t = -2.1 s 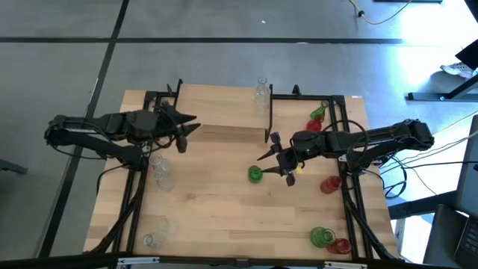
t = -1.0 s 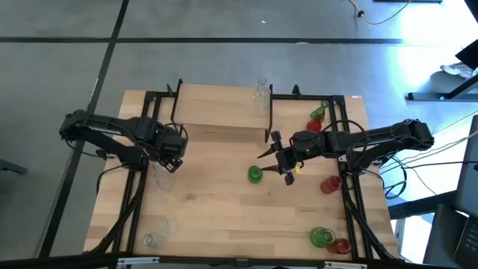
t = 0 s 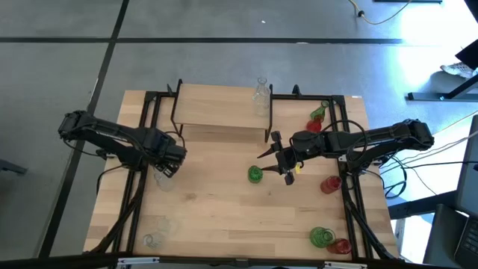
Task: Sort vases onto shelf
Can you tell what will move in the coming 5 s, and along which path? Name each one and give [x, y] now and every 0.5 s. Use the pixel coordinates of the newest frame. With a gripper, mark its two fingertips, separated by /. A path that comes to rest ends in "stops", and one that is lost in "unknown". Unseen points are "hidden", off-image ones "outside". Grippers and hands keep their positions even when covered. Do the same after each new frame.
robot's left gripper: [156, 160]/[161, 165] [160, 162]/[164, 165] [165, 160]/[166, 162] [181, 154]/[182, 155] [204, 155]/[204, 157] [215, 159]/[215, 161] [216, 157]/[217, 163] [213, 154]/[213, 160] [205, 155]/[207, 161] [209, 161]/[210, 167] [211, 162]/[212, 167]
robot's right gripper: [261, 169]/[258, 159] [261, 169]/[258, 159] [260, 165]/[258, 155] [260, 164]/[258, 154] [260, 167]/[259, 157] [260, 166]/[259, 156] [260, 166]/[259, 156] [260, 166]/[259, 156] [255, 167]/[254, 157] [242, 165]/[243, 154] [225, 169]/[227, 156]

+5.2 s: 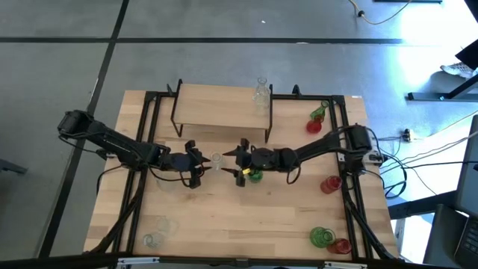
clear ribbed glass vase: [218, 163] [218, 163] [217, 162] [225, 159] [246, 144] [255, 124] [258, 120] [259, 118] [260, 115] stops
robot's right gripper: [221, 167]/[224, 154] [213, 164]/[217, 153] [211, 163]/[214, 154] [220, 158]/[222, 152] [241, 138]/[245, 132] [249, 118]/[254, 113] [252, 114]/[258, 109] [254, 110]/[259, 106] [253, 112]/[260, 106] [254, 111]/[263, 103] [253, 108]/[263, 100]

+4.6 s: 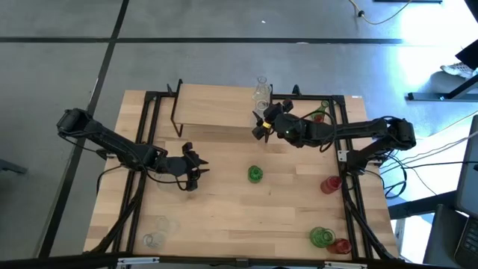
robot's left gripper: [209, 164]/[210, 170] [209, 164]/[210, 170] [209, 164]/[210, 170] [209, 164]/[210, 170] [211, 164]/[212, 169] [228, 161]/[228, 167] [248, 150]/[248, 156] [247, 155]/[247, 161] stops
robot's right gripper: [254, 111]/[263, 103] [253, 108]/[263, 100] [253, 109]/[264, 99] [254, 105]/[267, 94] [258, 153]/[263, 135] [264, 160]/[268, 144] [260, 149]/[264, 133] [254, 145]/[259, 130] [255, 139]/[261, 124] [257, 134]/[264, 120] [256, 138]/[262, 123]

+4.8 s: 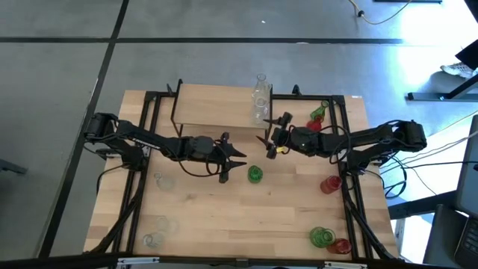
robot's left gripper: [247, 157]/[247, 163] [241, 133]/[244, 139] [244, 110]/[247, 114] [248, 110]/[251, 115] [247, 126]/[249, 132] [247, 158]/[247, 164] [250, 154]/[251, 163] [241, 158]/[243, 168] [176, 172]/[182, 179] [157, 171]/[163, 178] [152, 173]/[158, 181]
robot's right gripper: [257, 135]/[263, 121] [259, 142]/[266, 127] [268, 136]/[277, 122] [268, 137]/[277, 122] [265, 142]/[273, 127] stops

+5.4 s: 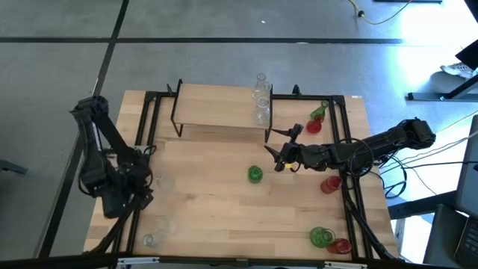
clear narrow-necked glass vase: [164, 182] [167, 178] [168, 177] [168, 176] [168, 176] [169, 176] [175, 171] [192, 160] [214, 143] [219, 120] [225, 101]
robot's left gripper: [148, 184]/[153, 191] [157, 179]/[162, 187] [158, 174]/[163, 182] [161, 169]/[168, 175] [165, 170]/[171, 177] [166, 171]/[170, 176] [173, 167]/[176, 171] [191, 153]/[193, 157] [215, 135]/[217, 140] [220, 112]/[222, 116] [221, 94]/[224, 98]

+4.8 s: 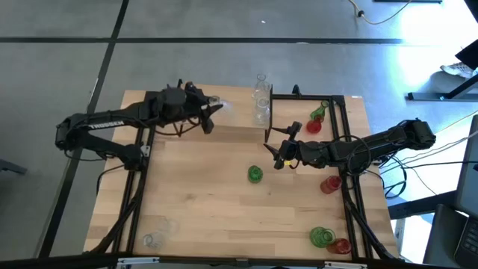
clear narrow-necked glass vase: [222, 107] [231, 94] [242, 85] [245, 86] [247, 88] [247, 88] [246, 87] [245, 86] [248, 88] stops
robot's left gripper: [219, 99]/[222, 104] [228, 82]/[231, 86] [241, 78]/[244, 82] [243, 78]/[245, 82] [244, 80]/[247, 84] [245, 79]/[249, 84] [244, 75]/[248, 82] [242, 74]/[247, 81] [245, 77]/[250, 83] stops

